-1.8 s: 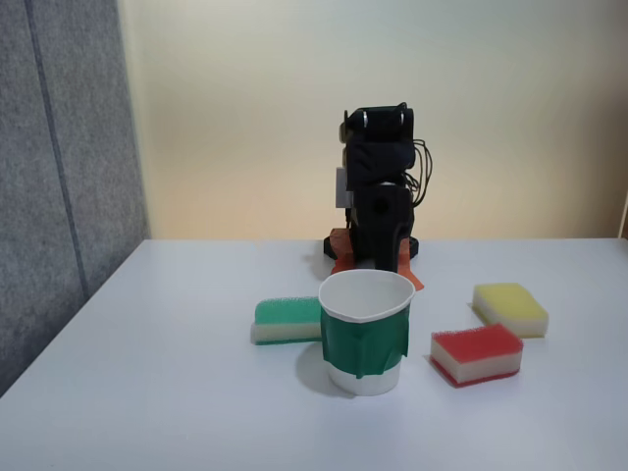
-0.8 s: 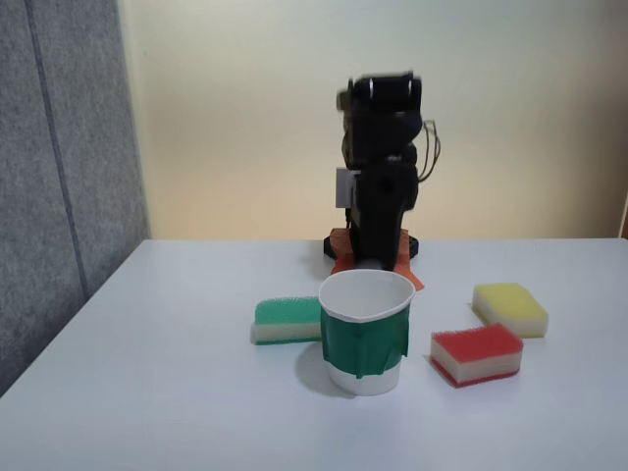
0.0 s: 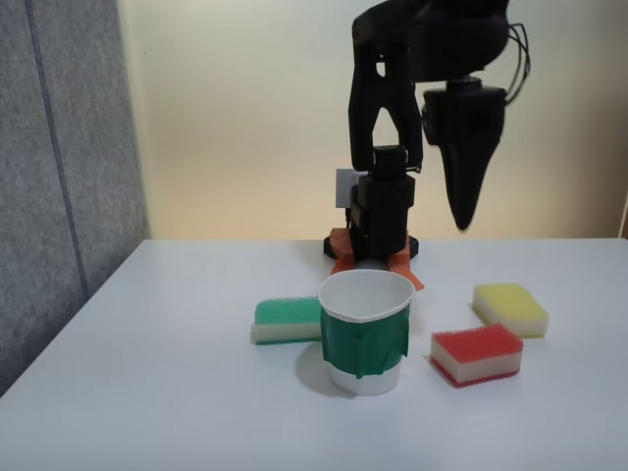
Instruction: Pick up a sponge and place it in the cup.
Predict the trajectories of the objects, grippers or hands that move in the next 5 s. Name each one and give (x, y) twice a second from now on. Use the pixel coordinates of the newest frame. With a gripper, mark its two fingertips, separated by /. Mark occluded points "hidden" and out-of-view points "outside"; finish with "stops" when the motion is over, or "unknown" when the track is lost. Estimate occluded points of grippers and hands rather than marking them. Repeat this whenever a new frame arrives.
red and white sponge: (477, 354) (477, 354) (477, 354) (477, 354) (470, 349) (463, 337) (444, 303) (400, 258) (361, 223) (371, 246) (367, 287)
black robot gripper: (462, 230)/(460, 225) (492, 318)/(488, 311) (501, 337)/(477, 310) (510, 356)/(466, 309) (496, 361)/(458, 317) (472, 354)/(457, 325) (448, 320)/(441, 299) (401, 276)/(399, 259) (360, 241)/(361, 229) (371, 265)/(370, 248) (388, 272)/(363, 263)

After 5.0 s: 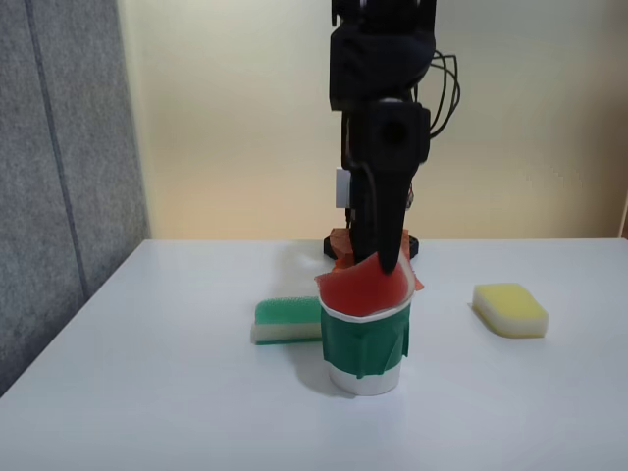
black robot gripper: (388, 272)/(363, 263) (386, 244)/(371, 237) (395, 270)/(384, 260) (397, 279)/(386, 271) (390, 283)/(383, 277) stops

